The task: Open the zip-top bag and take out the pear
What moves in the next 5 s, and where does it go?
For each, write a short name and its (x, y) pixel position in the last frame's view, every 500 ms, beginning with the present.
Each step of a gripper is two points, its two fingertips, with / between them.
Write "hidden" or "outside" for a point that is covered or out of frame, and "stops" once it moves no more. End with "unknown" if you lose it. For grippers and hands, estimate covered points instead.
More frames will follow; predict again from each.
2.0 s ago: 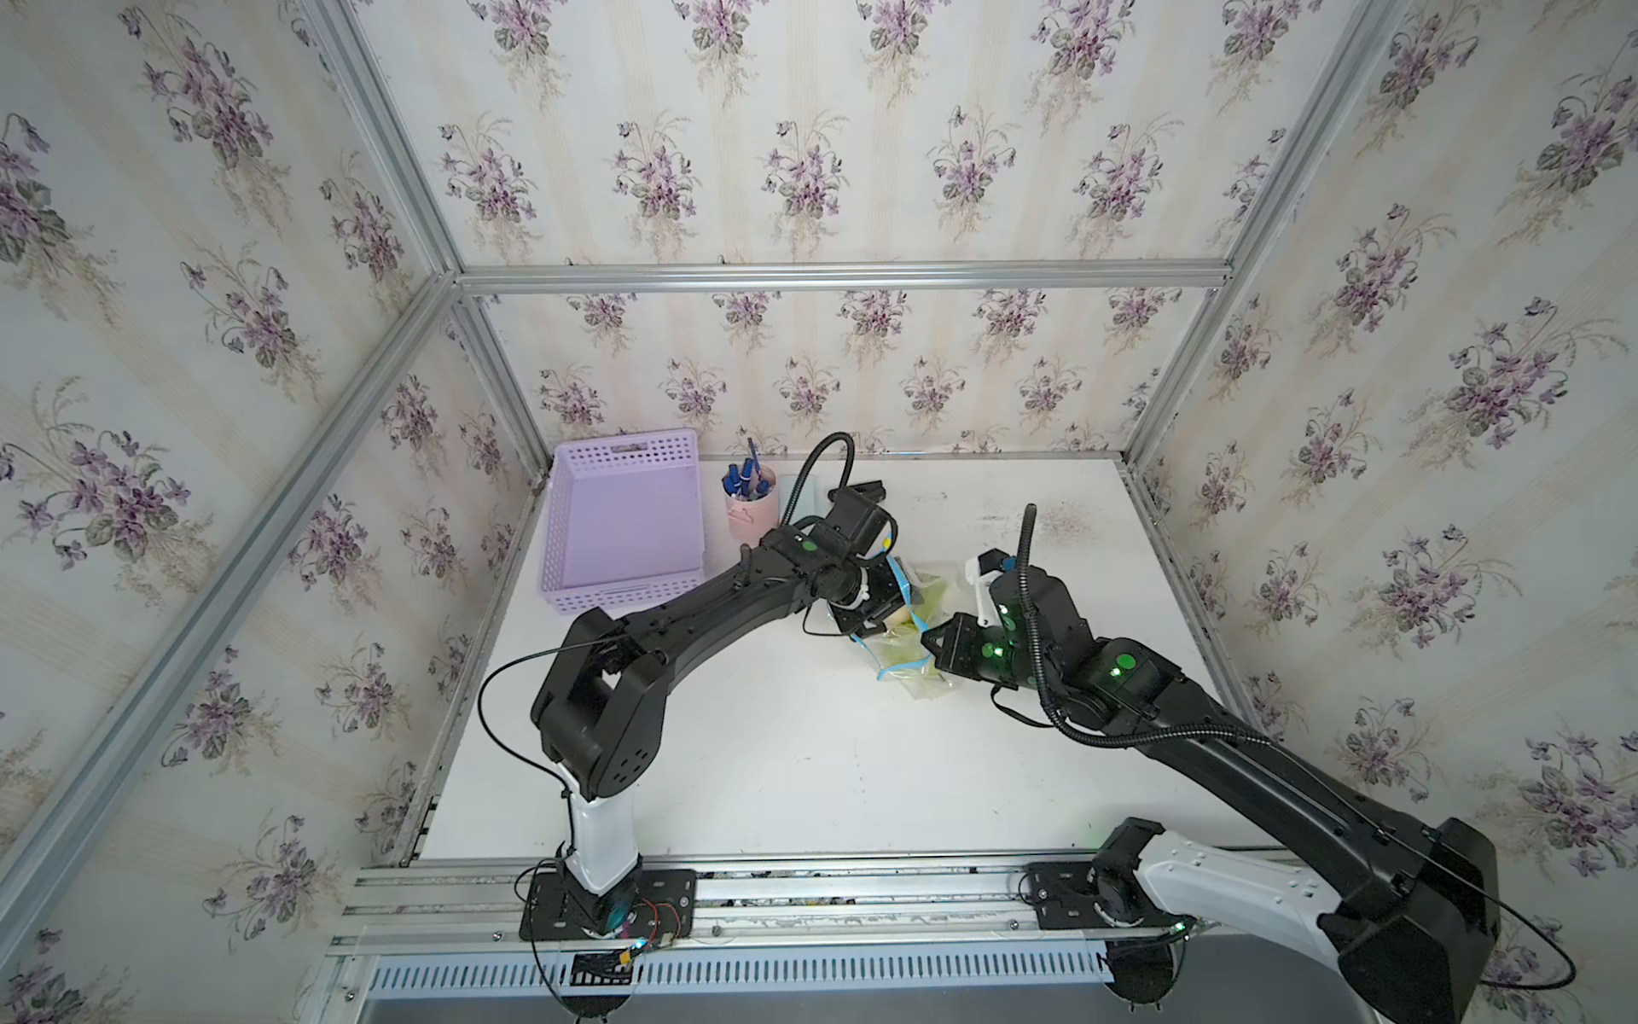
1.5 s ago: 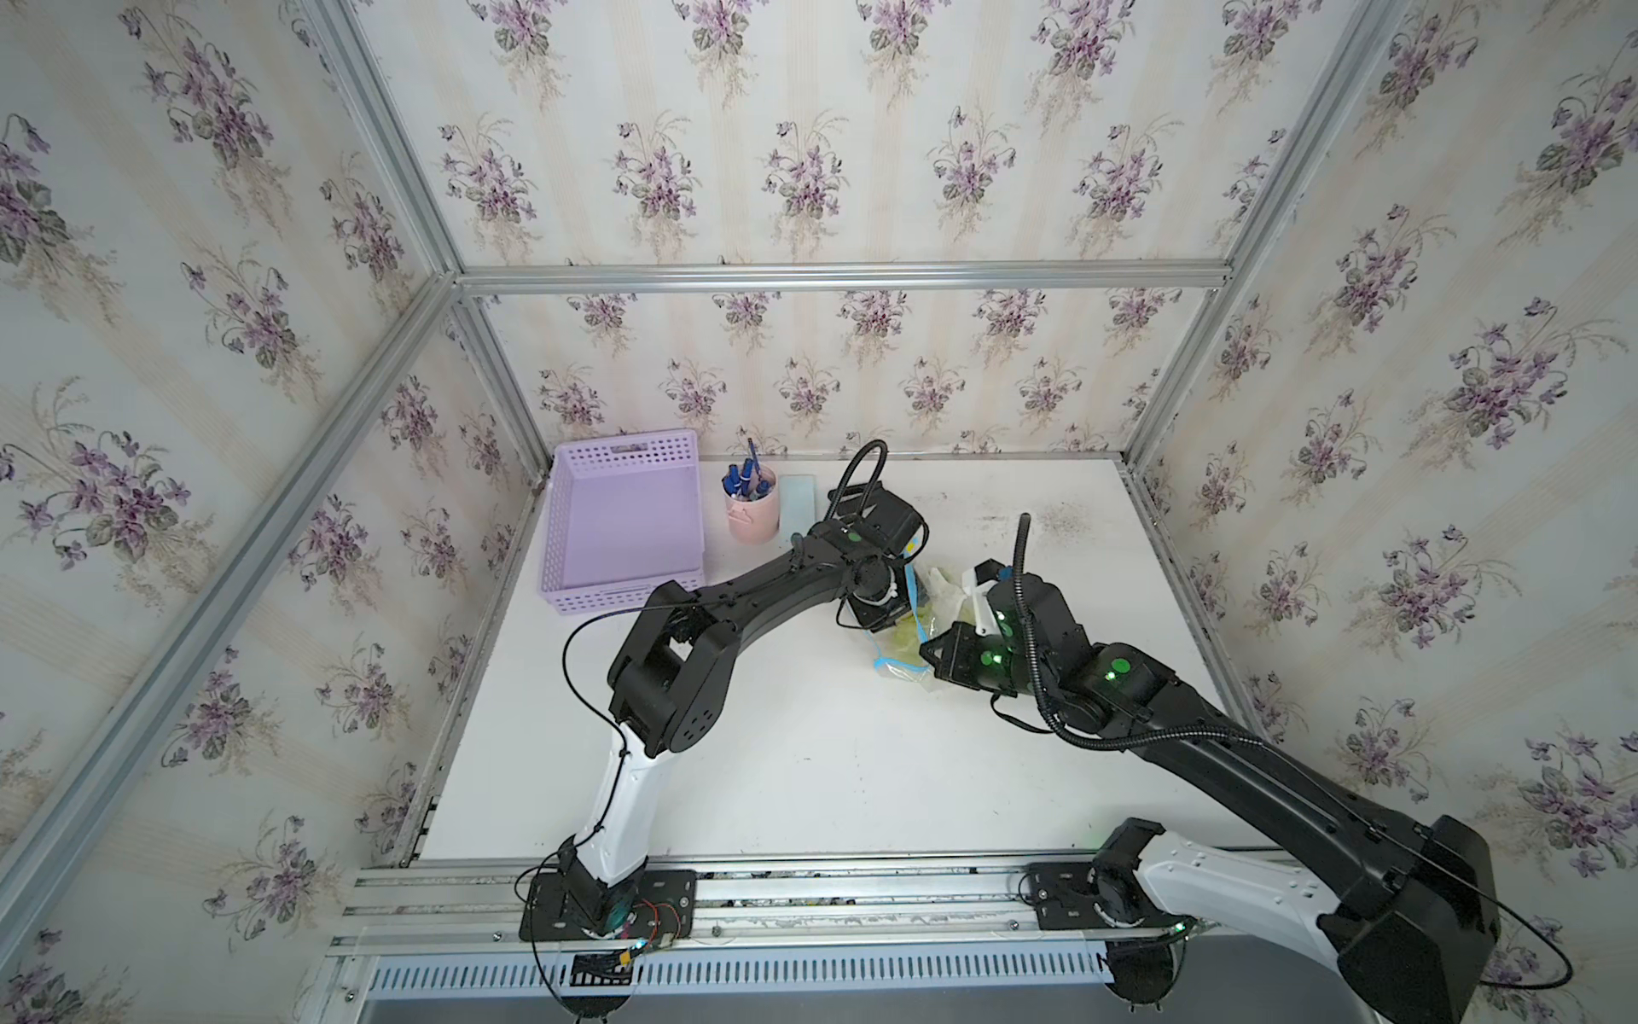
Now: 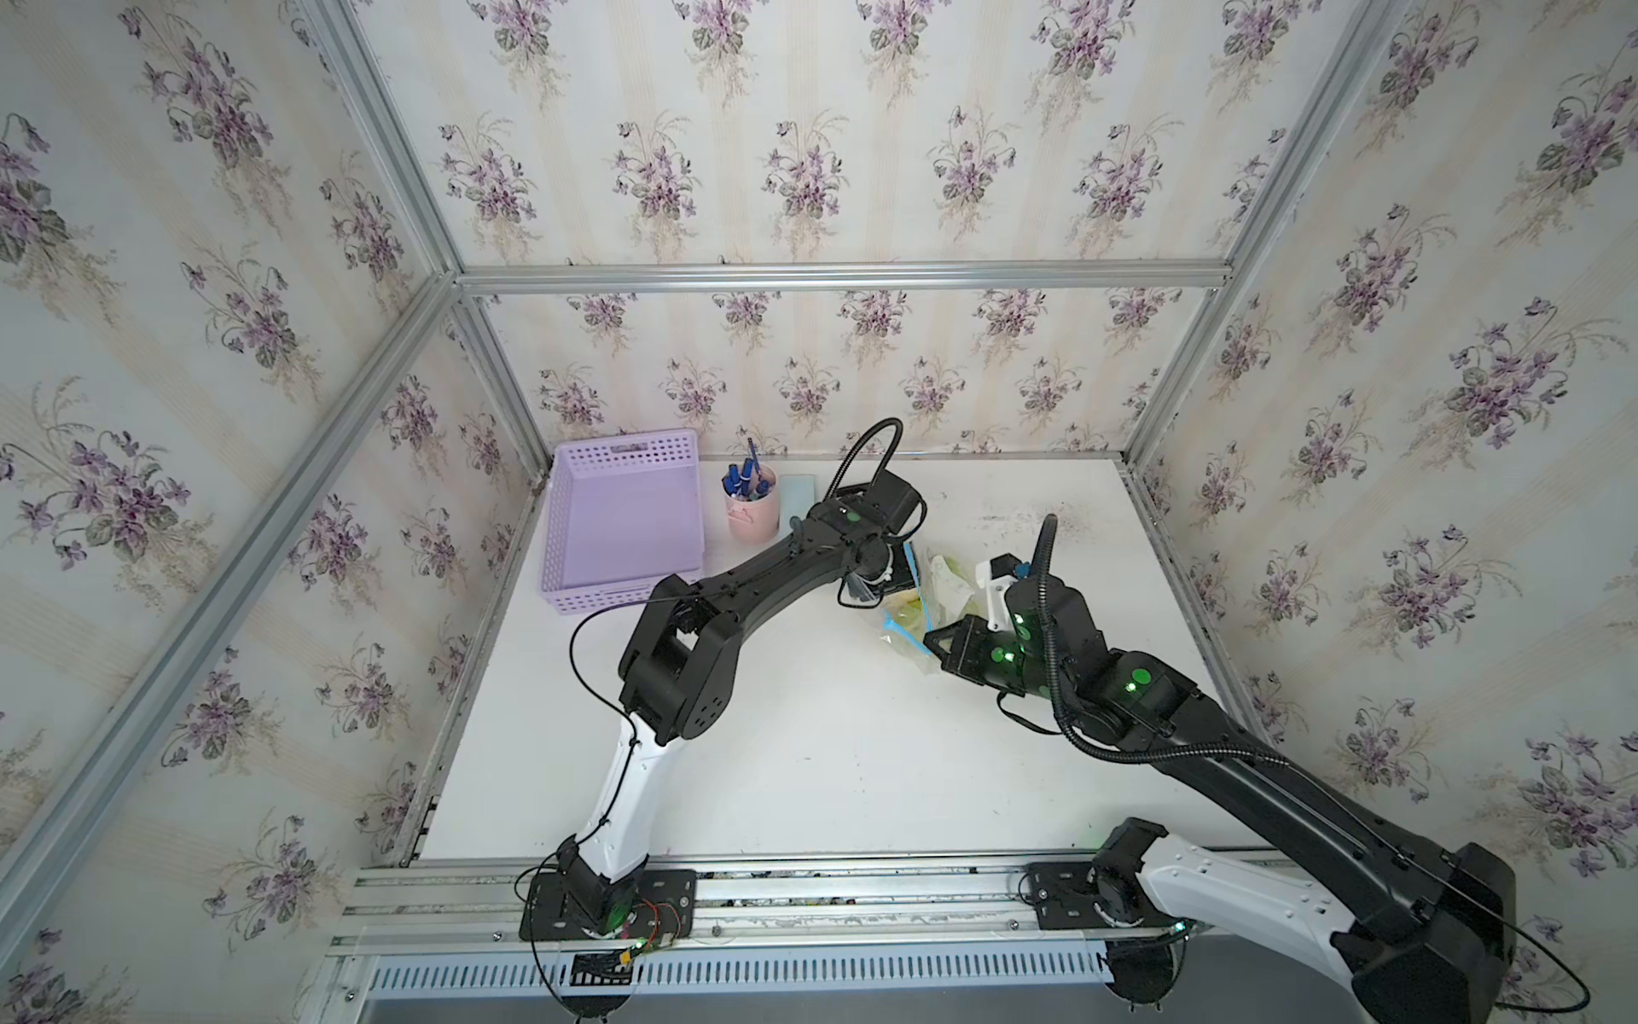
clear zip-top bag with blue seal: (932, 609) (909, 617) (902, 614) (902, 614) (895, 614) (886, 619) (886, 620) (886, 617) (883, 616) (875, 612) (827, 627)
pale yellow pear: hidden (891, 609) (881, 609) (874, 615) (861, 618) (851, 622) (852, 622) (850, 618) (845, 615) (845, 607) (822, 609)
green pear: (909, 617) (911, 653) (909, 646) (909, 641) (902, 639) (896, 645) (896, 645) (894, 645) (892, 644) (896, 648) (837, 681)
green pear: hidden hidden (945, 631) (944, 631) (938, 636) (934, 647) (934, 648) (934, 648) (930, 645) (932, 645) (883, 684)
green pear: (950, 579) (932, 591) (937, 602) (939, 606) (934, 610) (932, 614) (932, 614) (934, 614) (929, 617) (926, 617) (886, 635)
robot's left gripper: (887, 587)/(914, 579) (868, 601)/(904, 583) (863, 595)/(899, 574) (861, 606)/(903, 582) (848, 608)/(897, 582) (813, 612)/(867, 588) (824, 614)/(859, 596) (842, 604)/(878, 587) (844, 610)/(881, 595) (830, 599)/(865, 584) (806, 613)/(839, 593)
robot's right gripper: (926, 640)/(926, 640) (908, 630)/(928, 638) (932, 529)/(937, 534) (927, 578)/(929, 580) (907, 589)/(907, 590) (906, 591)/(907, 591) (905, 581)/(906, 581) (898, 582)/(898, 583) (887, 593)/(887, 593) (898, 587)/(898, 587) (903, 554)/(919, 565)

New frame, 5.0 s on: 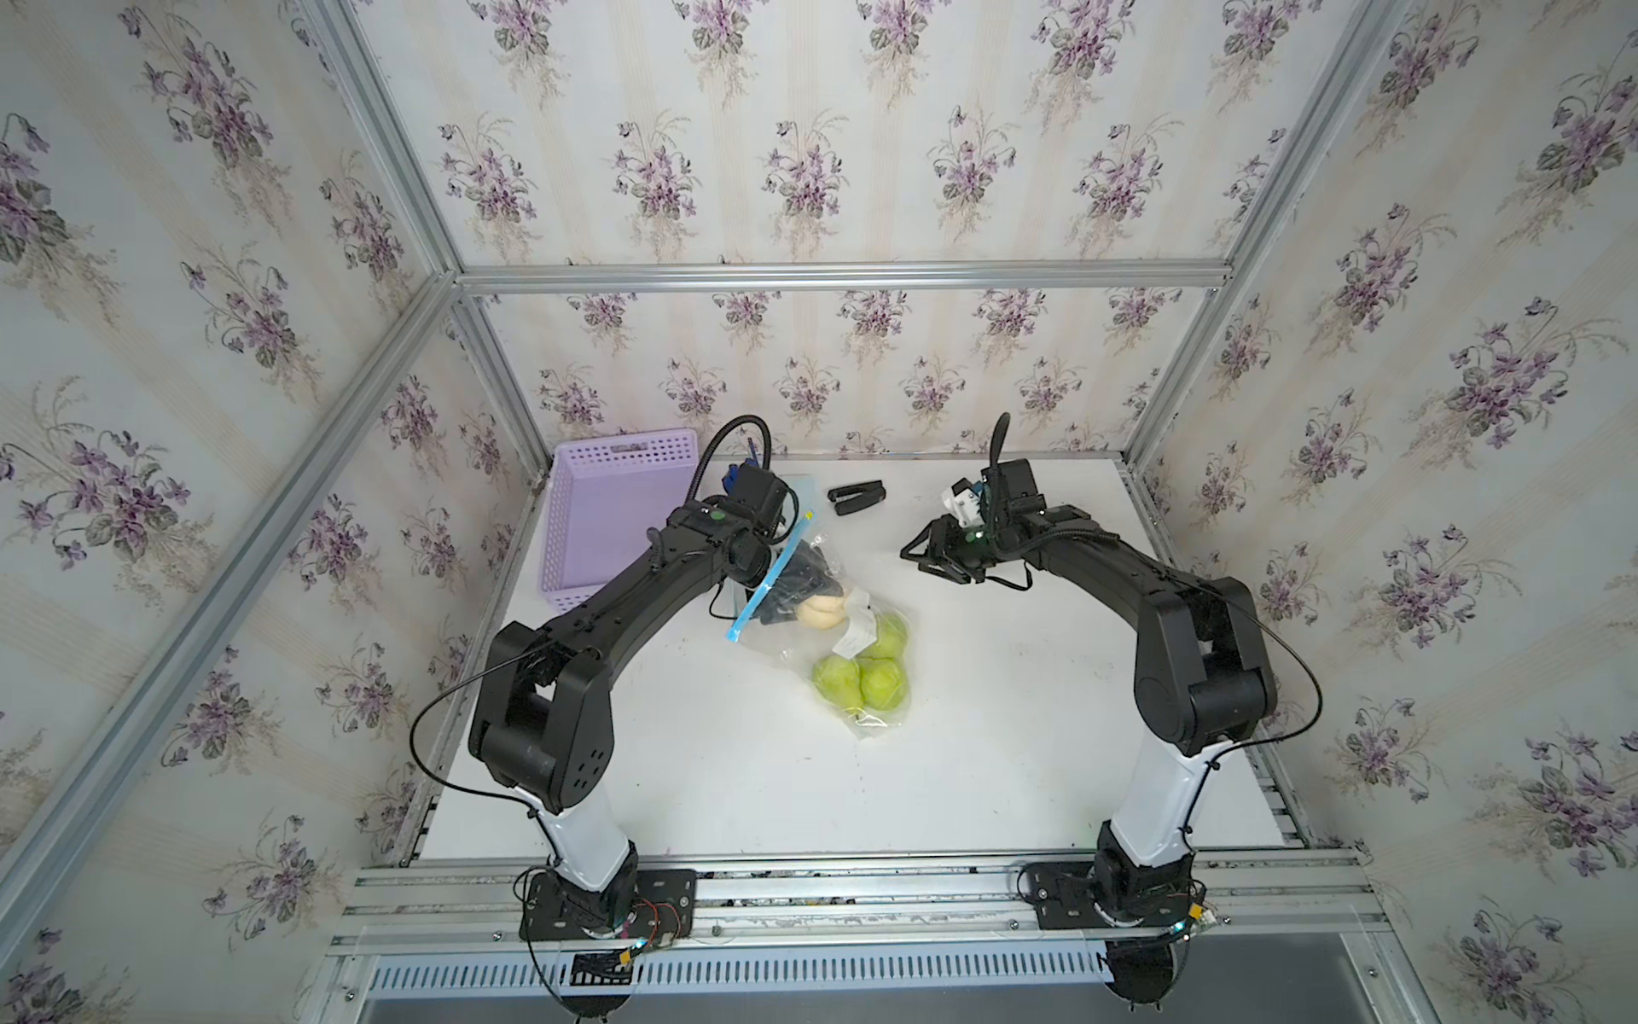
clear zip-top bag with blue seal: (827, 627) (824, 627) (824, 628) (835, 632) (842, 634) (836, 630) (834, 630) (835, 630) (841, 637) (856, 667) (859, 672)
pale yellow pear: (822, 609) (820, 615) (819, 618) (817, 613) (792, 578) (672, 516) (619, 535) hidden (589, 497) stops
green pear: (837, 681) (840, 684) (842, 686) (844, 684) (858, 676) (860, 676) (860, 676) (860, 676) (863, 682) (866, 690) (872, 700)
robot's left gripper: (806, 613)/(839, 593) (806, 620)/(839, 599) (805, 622)/(839, 602) (805, 619)/(838, 598) (789, 590)/(817, 563) (639, 518)/(667, 485) (623, 501)/(669, 451) (748, 587)/(758, 575) (796, 600)/(803, 594) (842, 663)/(852, 658) (822, 699)/(853, 684)
robot's right gripper: (903, 554)/(919, 565) (885, 645)/(912, 643) (859, 643)/(884, 620) (869, 645)/(869, 644) (896, 639)/(896, 639) (897, 638)/(897, 638) (896, 643)/(896, 643) stops

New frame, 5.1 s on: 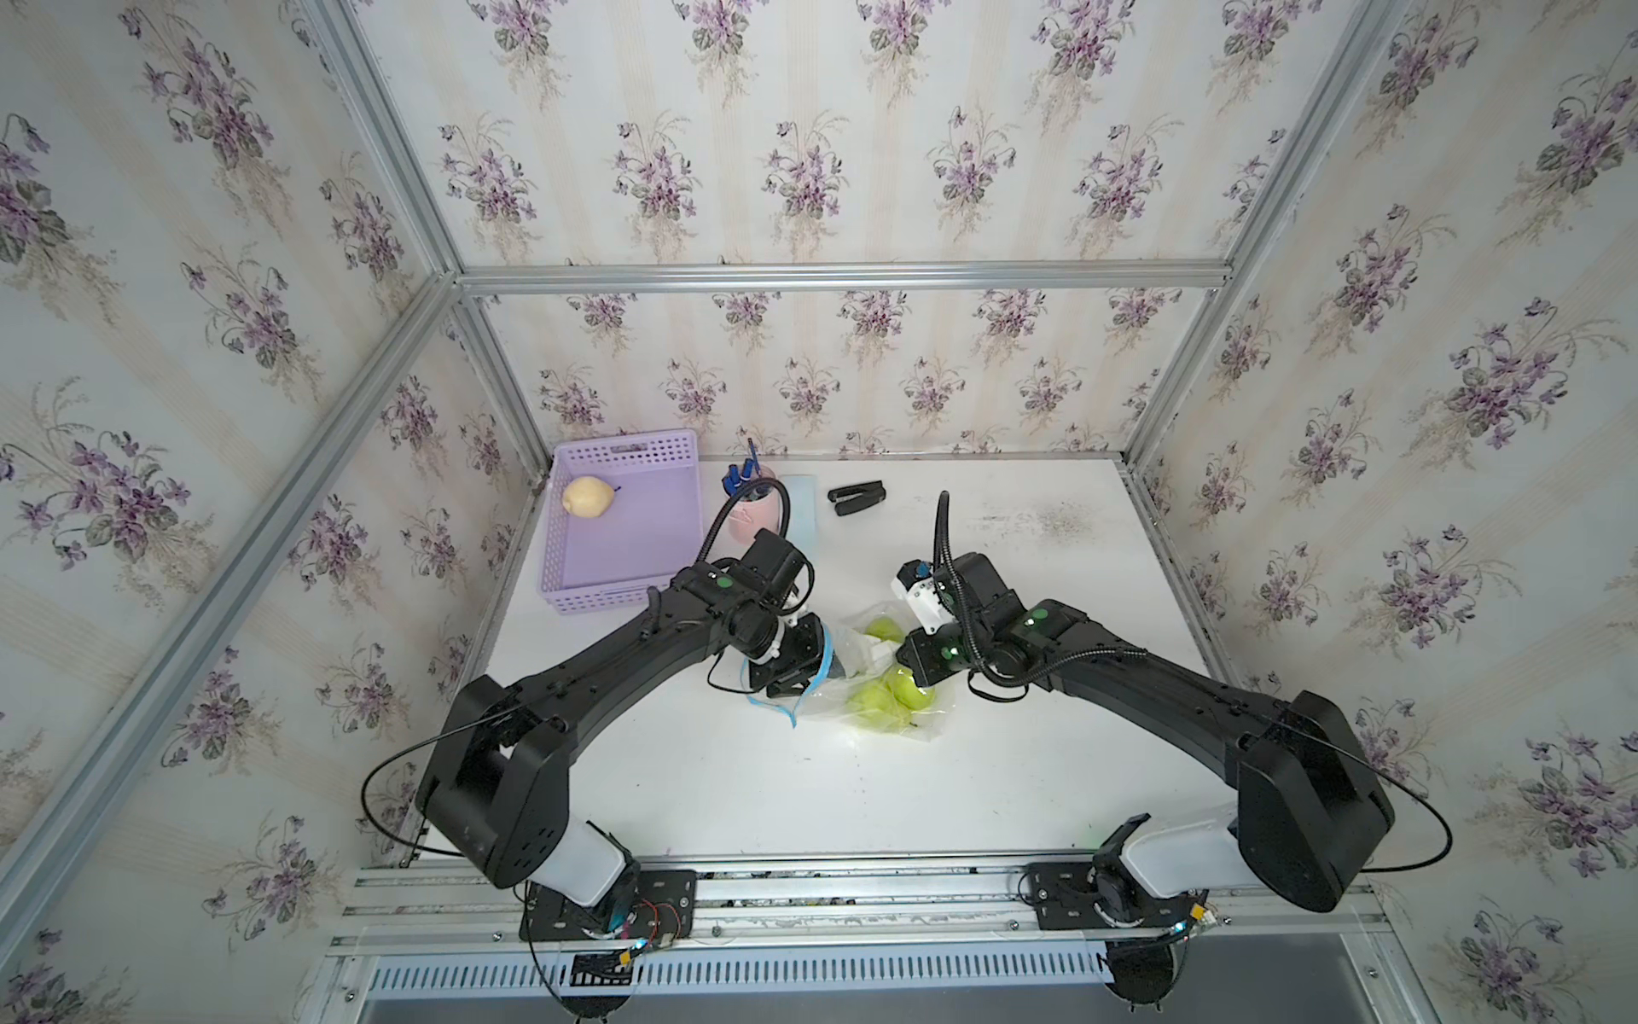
green pear: (873, 701) (868, 707) (875, 715) (883, 727) (880, 722) (876, 718) (863, 715) (853, 708) (856, 709) (855, 709) (836, 697)
robot's left gripper: (814, 690)/(844, 675) (776, 677)/(807, 658) (820, 697)/(830, 691) (823, 716)/(842, 707) (793, 700)/(811, 688) (758, 706)/(779, 692) (778, 728)/(809, 710) (790, 735)/(815, 724) (800, 725)/(847, 705) (814, 728)/(864, 710) (810, 701)/(841, 694)
robot's right gripper: (898, 656)/(899, 656) (898, 666)/(899, 665) (901, 671)/(902, 671) (911, 655)/(932, 654) (911, 745)/(923, 748) (889, 693)/(902, 698) (897, 719)/(907, 724) (885, 716)/(893, 719) (883, 719)/(887, 720) stops

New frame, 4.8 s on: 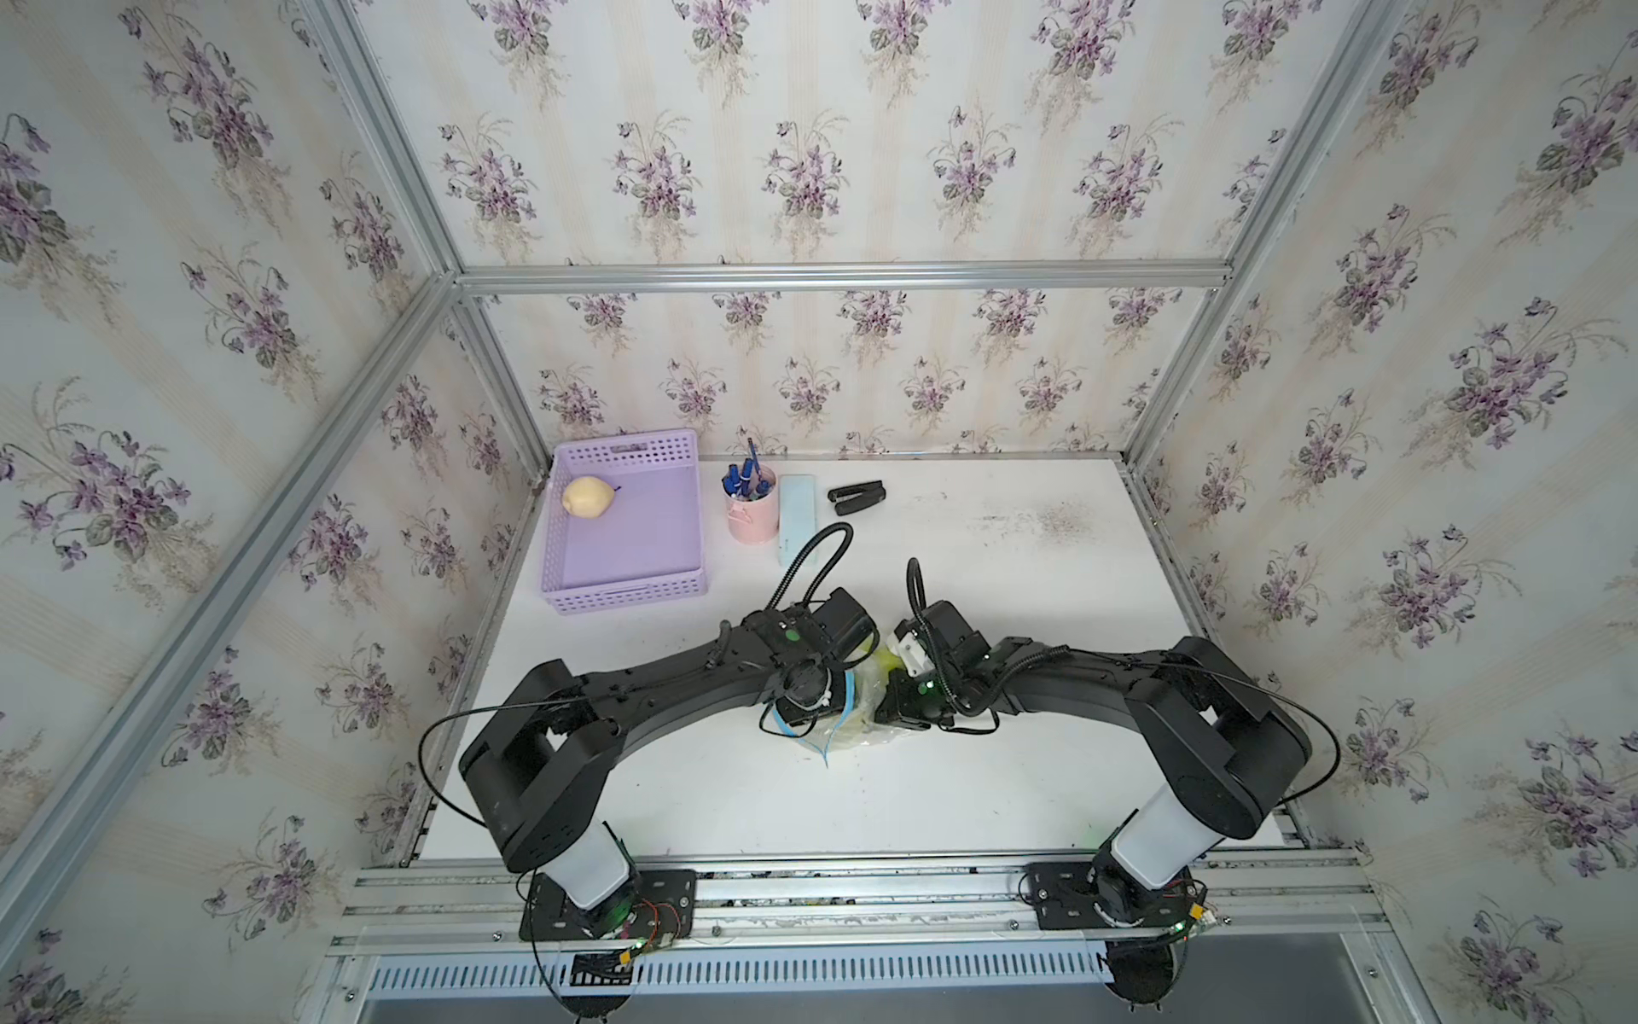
clear zip-top bag with blue seal: (850, 696) (837, 689) (828, 688) (814, 692) (814, 694) (814, 694) (814, 694) (828, 687) stops
green pear: (852, 704) (811, 686) (748, 642) (665, 561) (644, 519) (666, 518) stops
robot's left gripper: (816, 709)/(844, 701) (783, 690)/(815, 680) (710, 665)/(742, 647) (629, 558)/(656, 534) (601, 510)/(641, 465) (634, 658)/(683, 605) (705, 754)/(718, 741) (766, 734)/(781, 721) (776, 736)/(803, 714) stops
robot's right gripper: (876, 719)/(876, 719) (885, 712)/(885, 712) (882, 688)/(884, 689) (868, 646)/(878, 650) (862, 630)/(878, 635) (867, 606)/(882, 611) (856, 605)/(863, 607) (893, 621)/(897, 623) (894, 647)/(894, 647) (916, 627)/(916, 627) (876, 649)/(876, 649)

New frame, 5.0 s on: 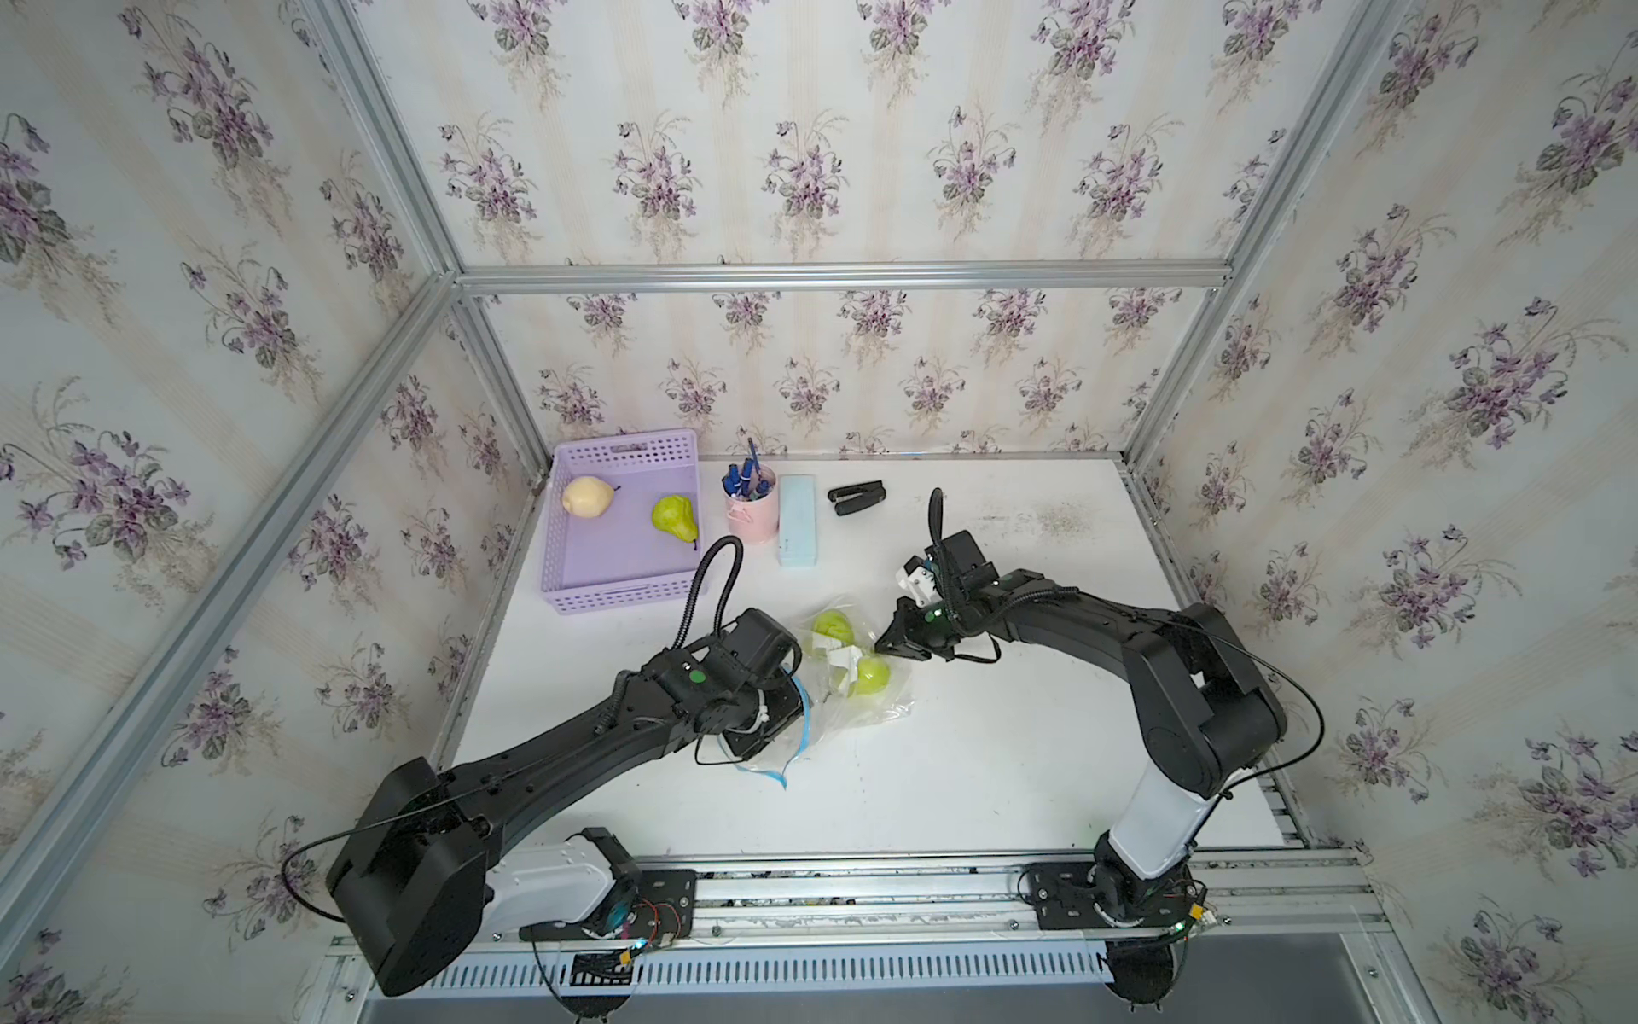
clear zip-top bag with blue seal: (827, 689) (820, 702) (827, 712) (834, 712) (832, 712) (832, 704) (816, 714) (811, 709) (796, 696) (783, 686) (783, 686)
green pear: (868, 676) (839, 698) (839, 718) (834, 735) (832, 735) (824, 722) (775, 712) (770, 673) (732, 630) (648, 545) (640, 540)
green pear: (832, 632) (824, 650) hidden hidden hidden (834, 681) (819, 696) (816, 689) (806, 676) stops
robot's left gripper: (773, 734)/(808, 704) (784, 741)/(821, 712) (795, 741)/(839, 718) (812, 724)/(862, 703) (820, 724)/(846, 715) (803, 704)/(835, 691) (760, 708)/(789, 687) (757, 678)/(782, 654) (717, 627)/(740, 602) (633, 545)/(656, 519) (612, 512)/(655, 469)
robot's right gripper: (876, 649)/(876, 649) (855, 691)/(855, 691) (848, 689)/(848, 689) (844, 709)/(844, 709) (844, 708)/(844, 708) (877, 656)/(884, 660) (897, 659)/(910, 665) (855, 669)/(871, 674) (844, 675)/(860, 681) (844, 659)/(857, 665) (851, 664)/(865, 670)

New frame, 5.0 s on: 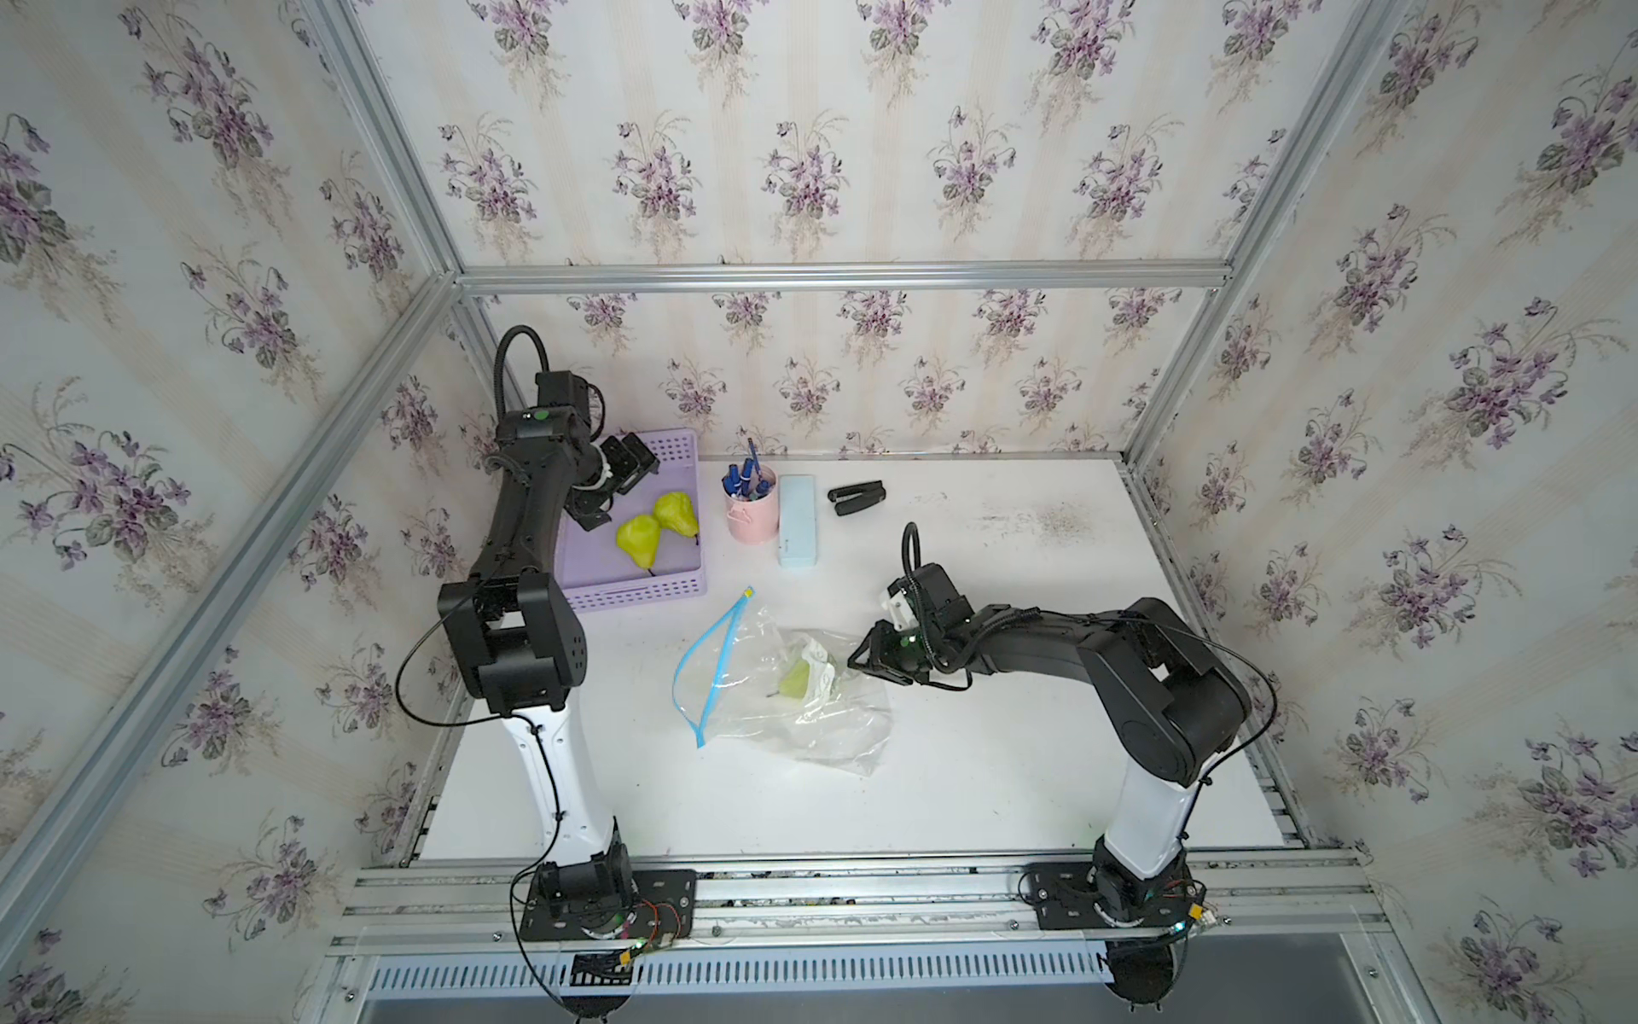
clear zip-top bag with blue seal: (783, 686) (781, 686) (786, 686) (794, 689) (792, 691) (809, 701) (811, 712) (813, 722) (795, 728) (786, 737) (786, 742)
green pear: (640, 540) hidden (584, 563) stops
green pear: (799, 678) (806, 673) (809, 673) (811, 671) (812, 675) (813, 686) (811, 698) (809, 709) (788, 717) stops
robot's left gripper: (612, 512)/(655, 469) (630, 634)/(672, 586) (684, 695)/(694, 683) (697, 696)/(711, 682) (687, 696)/(690, 693) (736, 701)/(744, 693) (769, 727)/(776, 721) (786, 717)/(803, 707) (669, 708)/(693, 686) (682, 763)/(703, 743) (684, 753)/(705, 731)
robot's right gripper: (851, 664)/(865, 670) (852, 652)/(866, 658) (852, 652)/(862, 655) (852, 657)/(859, 660) (852, 659)/(857, 661) (845, 662)/(848, 663) (837, 682)/(839, 682) (839, 696)/(840, 696) (835, 702)/(836, 702) (834, 672)/(847, 676) (785, 656)/(812, 644)

